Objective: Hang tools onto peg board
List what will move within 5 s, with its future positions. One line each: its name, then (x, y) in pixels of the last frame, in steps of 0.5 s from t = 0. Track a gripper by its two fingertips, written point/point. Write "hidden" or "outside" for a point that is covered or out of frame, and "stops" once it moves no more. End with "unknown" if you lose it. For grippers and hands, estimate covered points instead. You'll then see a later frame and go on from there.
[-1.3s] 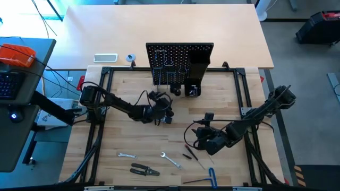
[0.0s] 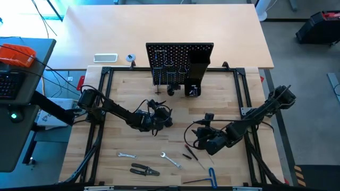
robot's left gripper: (166, 102)/(172, 109) (167, 106)/(173, 113) (168, 110)/(173, 118) (168, 111)/(173, 119) (169, 112)/(173, 120) (169, 118)/(172, 127) (156, 123)/(159, 133) (151, 130)/(152, 141) (158, 133)/(159, 144) (165, 143)/(163, 154) (168, 150)/(165, 161)
robot's right gripper: (192, 129)/(194, 122) (192, 130)/(194, 123) (190, 129)/(191, 122) (189, 130)/(191, 122) (189, 130)/(191, 123) (189, 130)/(191, 123) (189, 130)/(191, 123) (189, 130)/(191, 123) (189, 136)/(191, 128) (189, 153)/(189, 145) (186, 168)/(184, 160)

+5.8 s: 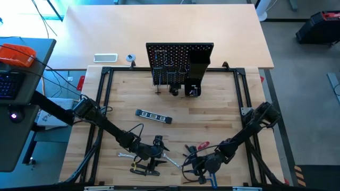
large silver combination wrench: (171, 160) (171, 160) (171, 160) (171, 160) (171, 160) (171, 160) (171, 160) (171, 160) (172, 159) (173, 153) (154, 136)
robot's left gripper: (170, 152)/(167, 162) (170, 151)/(167, 161) (170, 152)/(167, 162) (170, 153)/(167, 163) (169, 153)/(166, 163) (169, 150)/(167, 157) (168, 153)/(167, 157) (169, 153)/(167, 157) (169, 152)/(167, 157) (169, 148)/(167, 152) (160, 130)/(160, 134)
robot's right gripper: (183, 171)/(182, 166) (182, 172)/(181, 167) (181, 173)/(180, 168) (179, 172)/(178, 169) (180, 168)/(180, 168) (180, 168)/(180, 168) (180, 168)/(180, 168) (180, 168)/(180, 168) (180, 168)/(180, 168) (185, 164)/(185, 163) (193, 159)/(193, 159)

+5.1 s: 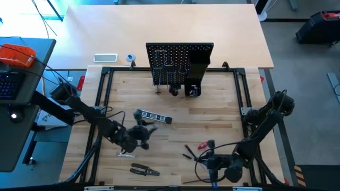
large silver combination wrench: (150, 133) (149, 102) (143, 81) (151, 78) (153, 76) (149, 71) (147, 69) stops
robot's left gripper: (156, 123)/(157, 127) (142, 100)/(145, 103) (134, 83)/(138, 86) (144, 78)/(148, 82) (145, 78)/(149, 82) (138, 73)/(142, 76) (137, 70)/(141, 73) stops

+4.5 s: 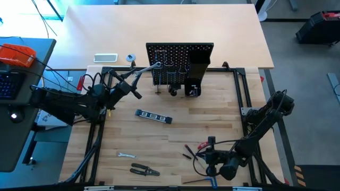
large silver combination wrench: (148, 68) (147, 68) (146, 67) (147, 66) (149, 65) (157, 66) (152, 66) (155, 66) (157, 66) stops
robot's left gripper: (137, 69)/(141, 72) (136, 68)/(140, 71) (135, 67)/(139, 71) (136, 64)/(140, 67) (143, 66)/(147, 70) (148, 70)/(152, 75) (149, 80)/(153, 86) (150, 117)/(150, 124) (137, 146)/(136, 151) (134, 154)/(133, 158) (137, 150)/(137, 151)
robot's right gripper: (196, 154)/(196, 154) (196, 153)/(196, 153) (196, 153)/(196, 153) (196, 152)/(196, 152) (195, 151)/(195, 151) (195, 151)/(195, 151) (197, 153)/(197, 153) (193, 163)/(193, 161) (189, 163)/(188, 157) stops

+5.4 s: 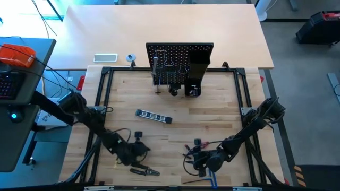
small silver wrench: hidden hidden (159, 142) (162, 139) (165, 136) (169, 135) (171, 135) (171, 136) (172, 136) (174, 137) (176, 138)
robot's left gripper: (150, 149)/(150, 149) (160, 146)/(160, 146) (168, 144)/(168, 144) (169, 136)/(169, 136) (169, 137)/(169, 137) (173, 135)/(173, 135) (175, 134)/(175, 134) (174, 136)/(174, 136) (174, 137)/(174, 137) (173, 138)/(173, 138) (171, 140)/(171, 140)
robot's right gripper: (185, 161)/(185, 156) (183, 158)/(183, 152) (177, 150)/(177, 145) (172, 144)/(173, 138) (169, 142)/(169, 135) (167, 139)/(168, 133) (165, 136)/(165, 133) (166, 138)/(166, 135) (166, 137)/(166, 136) (167, 138)/(167, 138) (170, 139)/(170, 139)

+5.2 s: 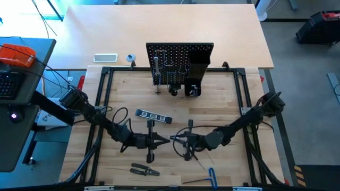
small silver wrench: (177, 138) (173, 122) (168, 102) (169, 110) (171, 118) (172, 126) (171, 127) (170, 127) (168, 128) stops
robot's left gripper: (170, 142)/(170, 142) (167, 148)/(167, 148) (167, 149)/(167, 149) (166, 135)/(166, 135) (168, 123)/(170, 129) (173, 121)/(175, 127) (179, 127)/(179, 127) (174, 128)/(174, 128) stops
robot's right gripper: (170, 137)/(170, 137) (168, 122)/(168, 121) (163, 102)/(163, 102) (166, 111)/(166, 111) (170, 125)/(170, 125) (171, 127)/(171, 127) (172, 128)/(172, 128) (172, 128)/(172, 128) (171, 130)/(171, 128) (168, 130)/(168, 126) (165, 131)/(165, 128)

